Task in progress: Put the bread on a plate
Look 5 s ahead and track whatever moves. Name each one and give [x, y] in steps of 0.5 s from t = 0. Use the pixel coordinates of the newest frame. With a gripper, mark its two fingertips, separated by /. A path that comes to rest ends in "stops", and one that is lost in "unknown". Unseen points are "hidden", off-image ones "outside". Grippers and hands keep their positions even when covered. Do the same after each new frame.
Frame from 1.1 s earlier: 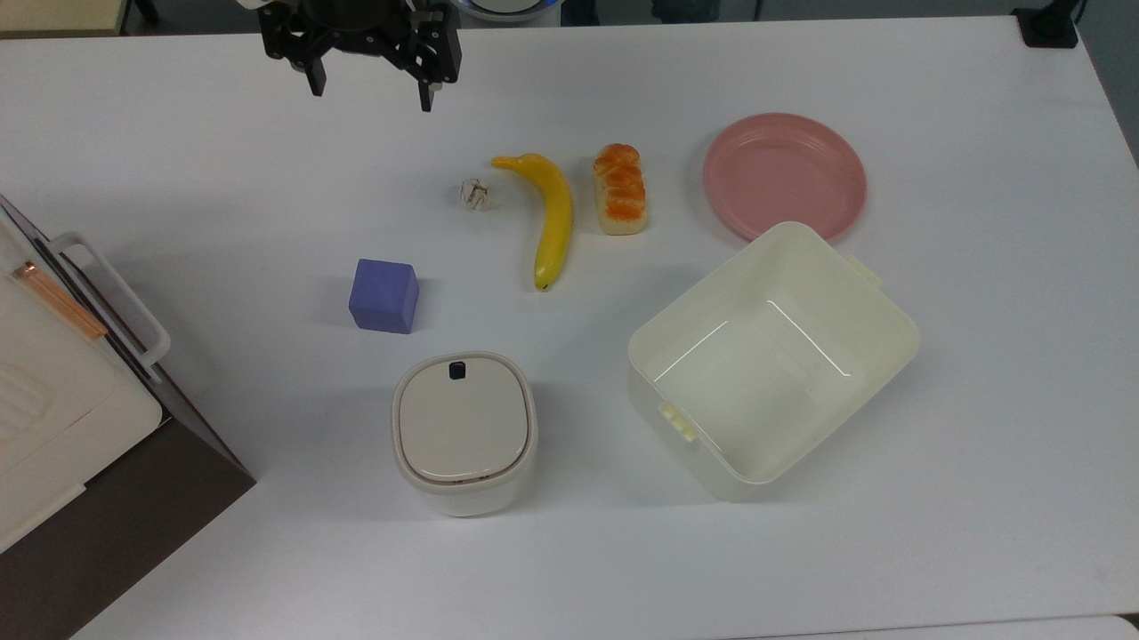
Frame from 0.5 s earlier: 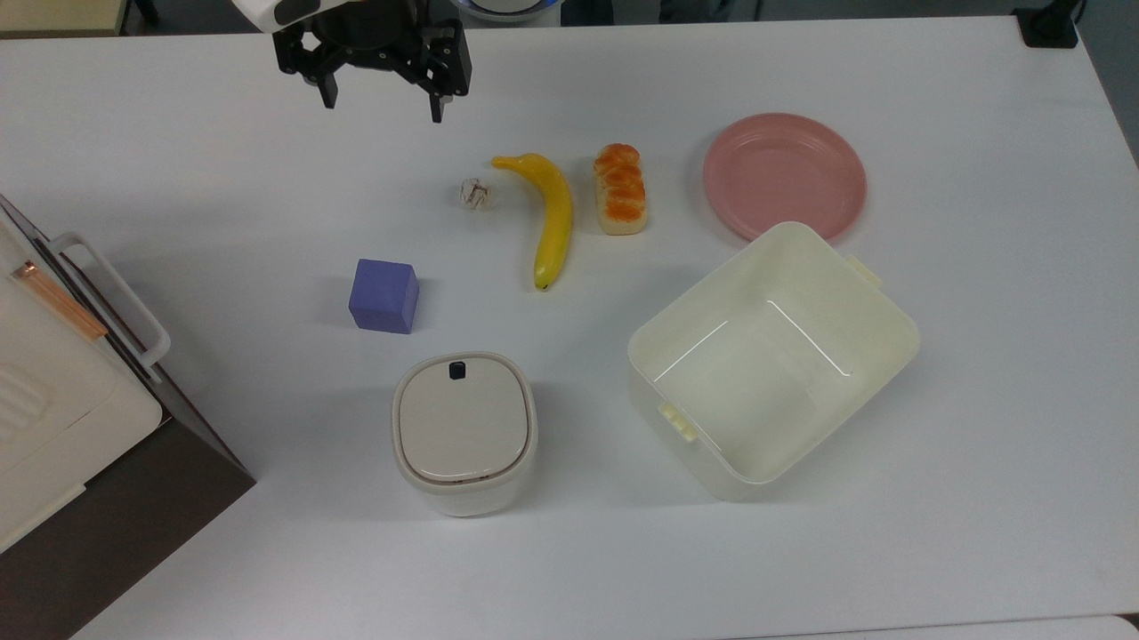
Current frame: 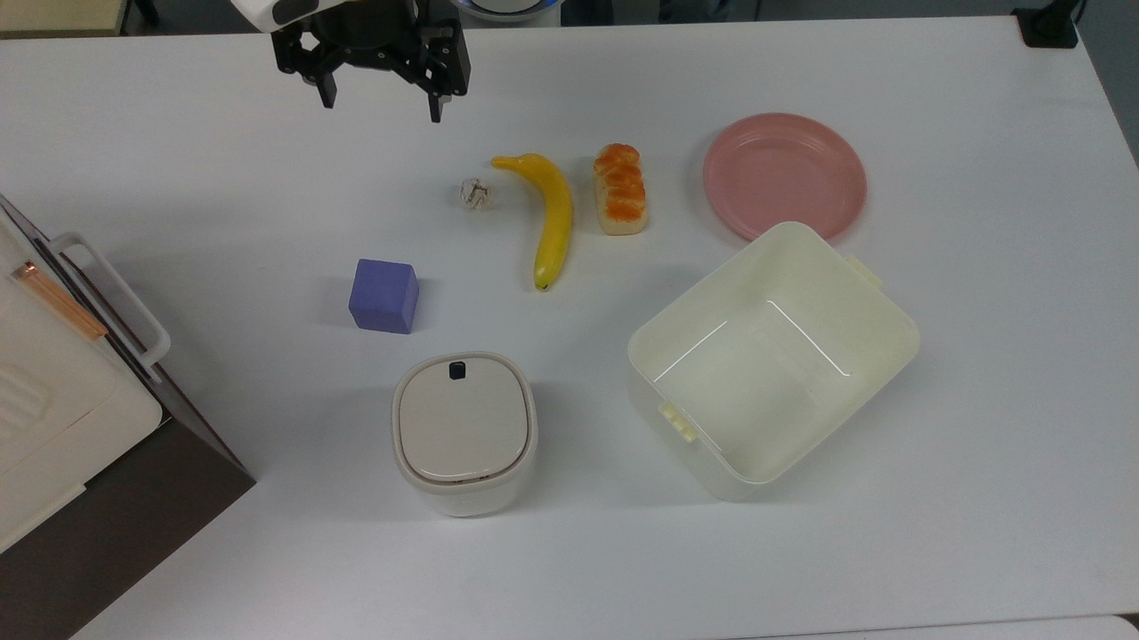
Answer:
golden bread loaf: [619, 188] [619, 188] [619, 188] [619, 188] [620, 188] [625, 187] [661, 184] [745, 181] [772, 181] stops
gripper: [332, 101]/[433, 115] [362, 109]/[460, 119] [498, 121]/[588, 122] [577, 152]/[657, 154] [592, 185]/[660, 188] [600, 203]/[644, 204] [633, 188]/[678, 188] [733, 144]/[795, 144] [731, 137]/[806, 140] [502, 127]/[591, 139] [353, 74]/[452, 92]

